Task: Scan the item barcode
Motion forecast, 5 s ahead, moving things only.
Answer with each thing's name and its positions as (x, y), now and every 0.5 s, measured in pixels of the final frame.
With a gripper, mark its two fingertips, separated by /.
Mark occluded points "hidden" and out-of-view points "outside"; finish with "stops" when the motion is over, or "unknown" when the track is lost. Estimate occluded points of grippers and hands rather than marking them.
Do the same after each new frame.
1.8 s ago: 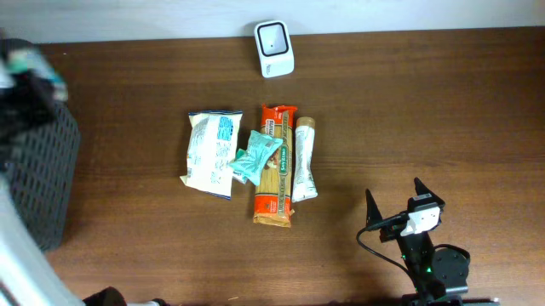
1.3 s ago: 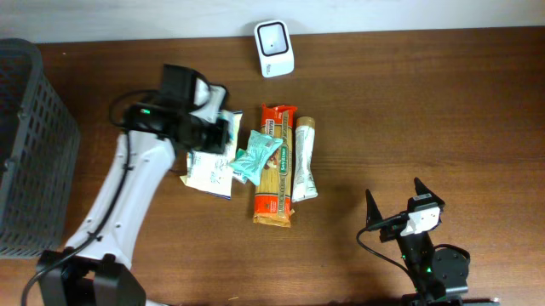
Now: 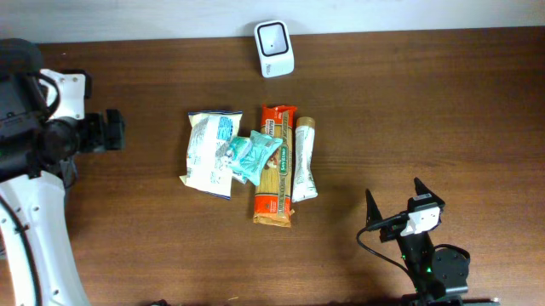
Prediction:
white tube with gold cap: (304, 160) (304, 160) (304, 160) (304, 160) (304, 160) (304, 160) (304, 160) (304, 160) (304, 160) (306, 160) (298, 149)
robot's left gripper: (68, 121)/(119, 120) (57, 123)/(109, 122) stops
robot's right gripper: (368, 190)/(413, 179) (368, 190)/(413, 179) (366, 190)/(410, 178) (356, 171)/(397, 153) (333, 142)/(365, 131) (307, 163)/(332, 161) (301, 165)/(324, 163) (295, 165)/(320, 163) (292, 165)/(316, 164) (302, 171)/(303, 171) (296, 149)/(296, 149)

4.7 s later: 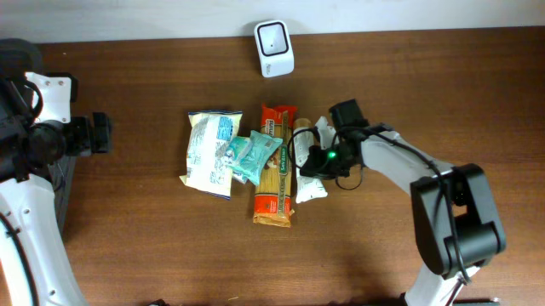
white tube with gold cap: (307, 161) (292, 142) (290, 150) (274, 63) (282, 38) (300, 46) (338, 79) (377, 112) (414, 139) (439, 144) (451, 152)
robot's right gripper: (302, 171)/(303, 171) (288, 160)/(288, 159) (285, 168)/(285, 168) (281, 66)/(281, 65) (292, 49)/(292, 49) (302, 49)/(302, 49) (291, 66)/(292, 66) (397, 130)/(398, 130) (403, 146)/(403, 146) (421, 147)/(440, 153) (339, 114)/(371, 122)

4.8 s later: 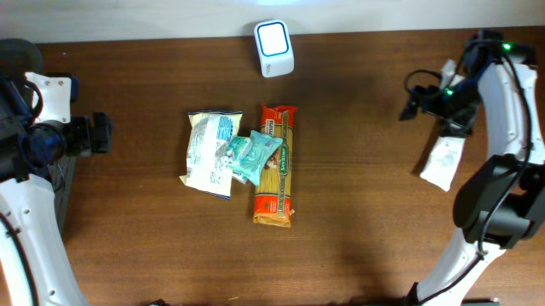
orange spaghetti packet: (275, 166) (275, 166) (276, 170) (295, 170) (364, 159) (336, 173) (336, 173) (330, 176) (324, 164) (316, 123) (290, 75)
teal wipes pouch: (256, 156) (256, 156) (253, 160) (252, 165) (263, 173) stops
robot's right gripper: (395, 116)/(431, 130) (284, 158)/(304, 158) (272, 160)/(283, 161) (293, 160)/(294, 160) (361, 151)/(361, 151) (290, 181)/(308, 174) (339, 137)/(361, 137) (330, 158)/(344, 158) (325, 165)/(326, 165) (335, 112)/(336, 112) (290, 71)/(290, 70)

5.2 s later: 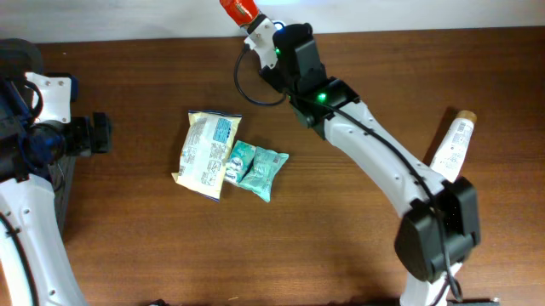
orange spaghetti packet: (279, 56) (259, 32) (253, 29) (301, 71) (390, 132) (417, 147) stops
teal wipes pouch: (263, 173) (263, 173) (263, 173) (263, 173) (263, 173) (263, 173) (263, 173) (263, 173) (264, 174) (265, 174) (282, 179)
robot's right gripper: (272, 39)/(273, 38) (249, 30)/(250, 30) (246, 29)/(247, 29) (279, 46)/(280, 46) (404, 128)/(404, 128) (413, 122)/(440, 127) (323, 118)/(337, 118) (265, 160)/(265, 160) (253, 167)/(272, 162) (240, 168)/(246, 166) (251, 185)/(261, 182)

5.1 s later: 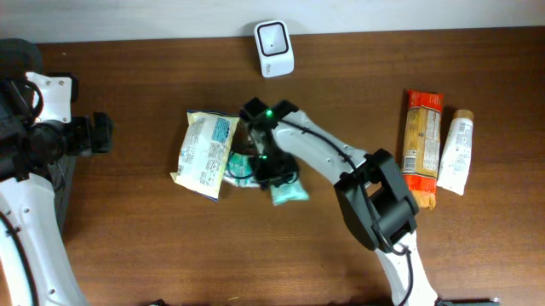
teal wipes pouch: (286, 180) (296, 176) (297, 176) (292, 173) (292, 174) (286, 179) (305, 129) (290, 93) (284, 25) (282, 19) (298, 39)
robot's right gripper: (263, 188)/(273, 185) (282, 166)/(292, 163) (292, 199)/(303, 194) (293, 164)/(306, 159) (291, 158)/(308, 150) (293, 171)/(293, 171) (323, 113)/(324, 113) (308, 97)/(308, 97) (286, 4)/(286, 4) (282, 12)/(282, 12) (282, 24)/(282, 24)

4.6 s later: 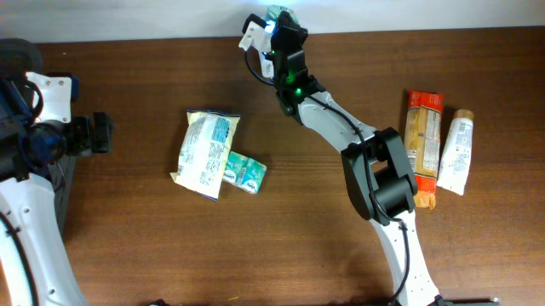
teal wipes pouch: (282, 20) (302, 43) (339, 73) (403, 112) (440, 136) (438, 138) stops
small teal tissue pack: (251, 176) (251, 176) (251, 176) (251, 176) (251, 176) (251, 176) (251, 176) (253, 177) (258, 178) (263, 179) (267, 178)
robot's right gripper: (282, 12)/(282, 11) (289, 20)/(290, 20) (394, 86)/(395, 86) (466, 125)/(466, 125) (441, 132)/(452, 143) (370, 102)/(403, 114) (263, 155)/(293, 151) (231, 174)/(255, 167) (241, 184)/(253, 180) (262, 176)/(262, 176) (261, 174)/(261, 174)

